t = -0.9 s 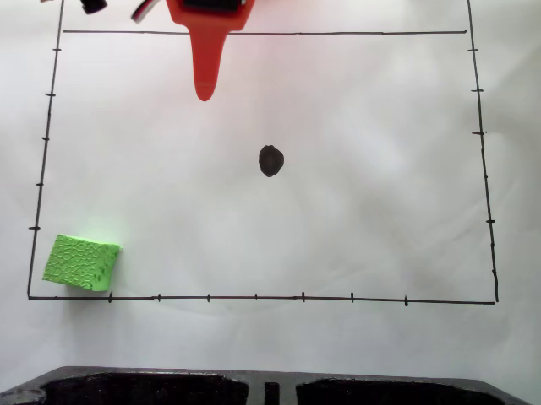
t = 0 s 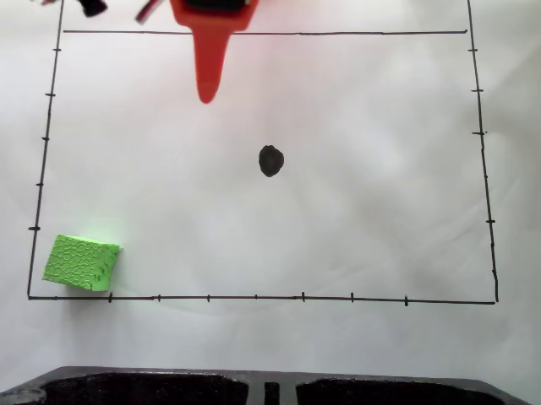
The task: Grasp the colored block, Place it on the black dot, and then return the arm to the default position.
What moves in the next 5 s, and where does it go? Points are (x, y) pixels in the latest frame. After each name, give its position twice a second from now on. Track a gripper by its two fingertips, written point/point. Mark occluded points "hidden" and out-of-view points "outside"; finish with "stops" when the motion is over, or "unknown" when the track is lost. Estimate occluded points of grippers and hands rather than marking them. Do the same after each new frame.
green foam block: (81, 263) (81, 263) (81, 263) (81, 263) (81, 263) (81, 263) (81, 263) (81, 263) (101, 255) (150, 234) (200, 213)
gripper: (203, 106)/(203, 106) (181, 104)/(181, 104) (99, 139)/(96, 143) (44, 204)/(38, 213) (52, 224)/(25, 260) (55, 221)/(7, 279) (85, 233)/(47, 294) (100, 239)/(67, 299) (93, 240)/(73, 273) (108, 232)/(92, 262) (198, 204)/(189, 235)

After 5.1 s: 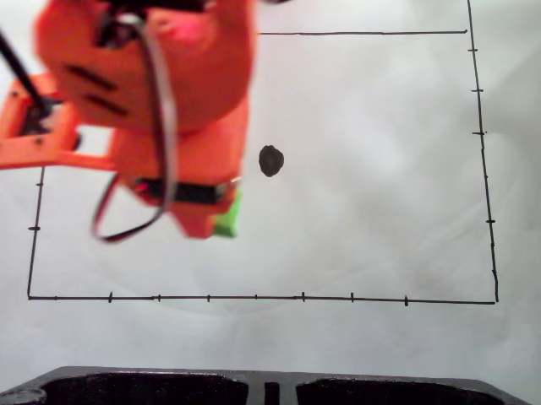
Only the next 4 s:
green foam block: (210, 209) (238, 181) (266, 152) (265, 156) stops
gripper: (216, 191)/(208, 222) (276, 139)/(276, 168) (262, 131)/(263, 168) (260, 132)/(260, 197) (259, 90)/(270, 161) (238, 40)/(246, 69) (220, 42)/(220, 42) (217, 88)/(217, 88) (219, 106)/(219, 106)

